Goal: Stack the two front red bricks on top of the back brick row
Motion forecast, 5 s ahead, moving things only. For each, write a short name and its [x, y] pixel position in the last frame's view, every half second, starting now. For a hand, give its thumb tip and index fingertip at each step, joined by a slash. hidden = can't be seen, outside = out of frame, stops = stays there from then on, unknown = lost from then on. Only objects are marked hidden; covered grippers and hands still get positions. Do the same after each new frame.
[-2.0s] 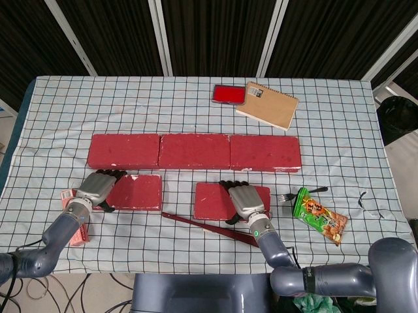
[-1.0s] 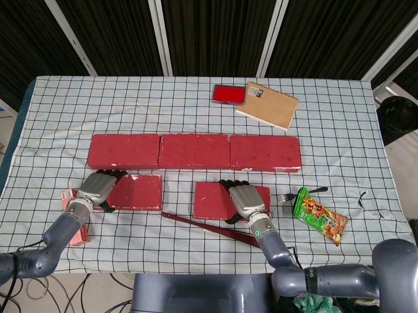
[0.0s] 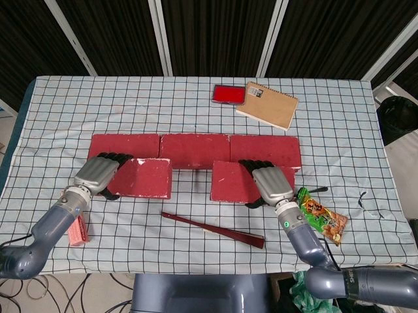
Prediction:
red brick: [132, 177] [145, 151] [152, 147] [146, 145] [146, 145] [146, 145] [147, 145] [150, 144] stops
red brick: [252, 184] [259, 160] [246, 146] [238, 149] [231, 147] [227, 146] stops
left robot hand: [118, 197]/[132, 157] [132, 170]/[145, 130] [139, 164]/[153, 127] [134, 162]/[146, 125] [134, 162]/[146, 125] [135, 162]/[147, 125] [136, 161]/[148, 125] [138, 160]/[151, 124] [140, 161]/[153, 125] stops
right robot hand: [246, 205]/[239, 162] [253, 182]/[243, 139] [242, 166]/[231, 125] [234, 168]/[226, 130] [225, 166]/[218, 128] [221, 164]/[214, 126] stops

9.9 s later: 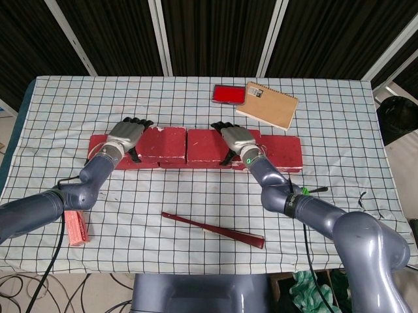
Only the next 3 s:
left robot hand: [140, 162]/[153, 123] [138, 161]/[152, 122] [137, 161]/[150, 121] [137, 159]/[150, 119] [135, 159]/[148, 117] [121, 172]/[135, 126] [108, 188]/[121, 139]
right robot hand: [220, 164]/[211, 125] [219, 163]/[210, 124] [217, 162]/[209, 123] [222, 160]/[214, 119] [241, 155]/[234, 115] [285, 162]/[282, 121] [315, 179]/[316, 132]

